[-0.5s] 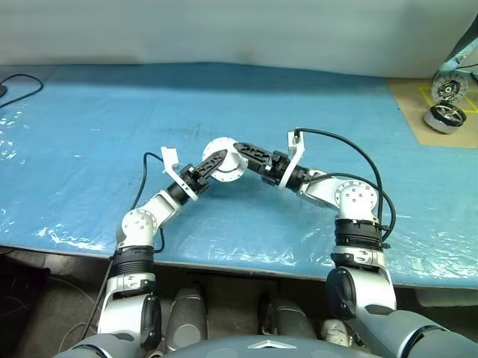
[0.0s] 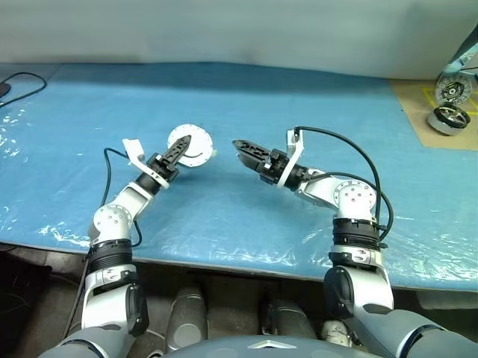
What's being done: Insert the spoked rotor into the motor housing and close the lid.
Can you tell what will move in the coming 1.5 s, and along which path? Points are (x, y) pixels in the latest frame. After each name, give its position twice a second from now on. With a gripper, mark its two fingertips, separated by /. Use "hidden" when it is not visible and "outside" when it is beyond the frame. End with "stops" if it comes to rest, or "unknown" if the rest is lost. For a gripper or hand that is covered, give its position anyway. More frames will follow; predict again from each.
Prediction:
round silver motor housing with lid: (190, 146) (178, 150) (173, 154) (173, 154)
left gripper: (191, 135)/(188, 147) (178, 139)/(173, 151) (149, 133)/(129, 143) (186, 144)/(153, 142)
right gripper: (232, 142)/(237, 154) (235, 150)/(236, 152) (238, 156)/(239, 158) (311, 160)/(308, 163)

